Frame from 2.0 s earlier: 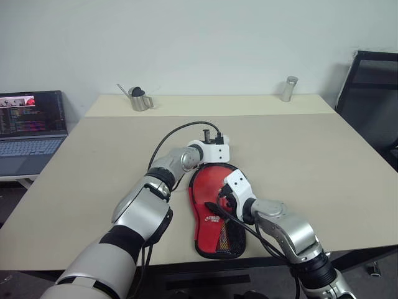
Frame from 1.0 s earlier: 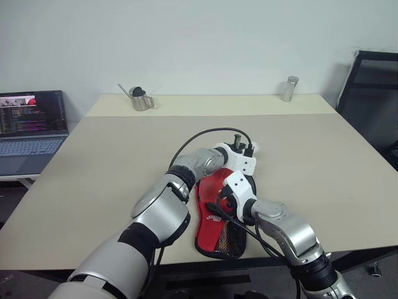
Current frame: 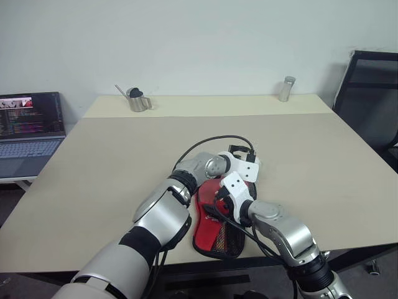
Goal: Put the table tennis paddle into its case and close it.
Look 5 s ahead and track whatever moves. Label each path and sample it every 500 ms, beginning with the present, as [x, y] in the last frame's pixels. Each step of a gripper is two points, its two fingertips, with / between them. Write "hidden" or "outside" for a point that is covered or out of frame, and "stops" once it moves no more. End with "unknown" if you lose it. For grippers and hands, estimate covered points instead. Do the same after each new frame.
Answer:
red and black paddle case: [223, 209] [223, 209] [223, 209] [223, 209] [221, 209] [213, 209] stops
white plush zipper charm: [251, 161] [250, 161] [249, 161] [249, 161] [247, 160] [235, 160] stops
left gripper: [251, 155]/[245, 169] [225, 138]/[230, 161] [179, 155]/[190, 175] [172, 160]/[182, 180] [170, 158]/[181, 179] [171, 158]/[182, 179] [173, 158]/[184, 180] [183, 160]/[192, 182] [198, 169]/[205, 191] [213, 177]/[218, 199] [217, 181]/[221, 204]
right gripper: [216, 192]/[202, 205] [225, 179]/[209, 196] [253, 169]/[236, 179] [255, 174]/[241, 180] [249, 176]/[244, 180] [235, 172]/[233, 176] [232, 171]/[230, 175] [241, 168]/[229, 178] [240, 159]/[233, 177] [238, 151]/[237, 175] [233, 149]/[236, 175]

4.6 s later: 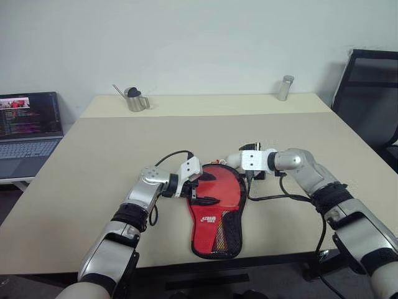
red and black paddle case: [216, 209] [216, 209] [214, 209] [216, 209] [216, 210] [220, 211] [220, 211] [223, 211] [229, 214] [231, 218] [234, 225]
white plush zipper charm: [237, 161] [236, 161] [234, 162] [236, 159] [251, 173] [264, 179] [281, 192] [289, 229] [292, 260] [291, 274] [291, 293]
left gripper: [216, 179]/[220, 201] [217, 182]/[221, 205] [218, 184]/[221, 207] [223, 183]/[227, 205] [225, 184]/[228, 207] [226, 185]/[230, 208] [226, 185]/[230, 208] [228, 185]/[233, 207] [233, 183]/[238, 205] [239, 178]/[247, 201] [247, 179]/[255, 202]
right gripper: [238, 149]/[238, 175] [231, 149]/[235, 175] [232, 158]/[234, 171] [237, 158]/[238, 166] [253, 169]/[254, 178] [266, 175]/[266, 184] [284, 188]/[284, 197] [292, 224]/[293, 234] [295, 254]/[294, 267] [294, 268]/[293, 282] [297, 288]/[296, 298]

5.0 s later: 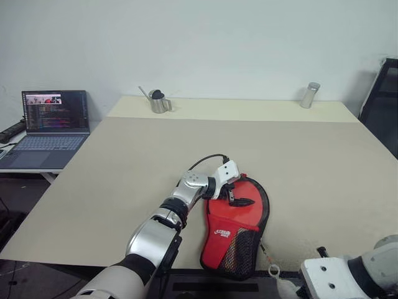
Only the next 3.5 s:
red and black paddle case: [234, 225] [232, 225] [228, 224] [224, 222] [223, 222] [223, 222] [222, 218] [231, 208]
white plush zipper charm: [291, 293] [282, 298] [262, 288] [236, 291] [233, 282] [234, 276] [238, 274] [245, 276]
left gripper: [247, 179]/[255, 202] [246, 179]/[254, 200] [240, 177]/[249, 198] [220, 167]/[229, 189] [193, 160]/[204, 180] [178, 168]/[192, 186] [178, 170]/[191, 188] [183, 170]/[197, 188]
right gripper: [297, 288]/[296, 298] [289, 294]/[289, 298] [271, 243]/[272, 267] [264, 189]/[254, 208] [256, 175]/[244, 181] [242, 180]/[239, 184] [242, 174]/[239, 178] [261, 168]/[252, 174]

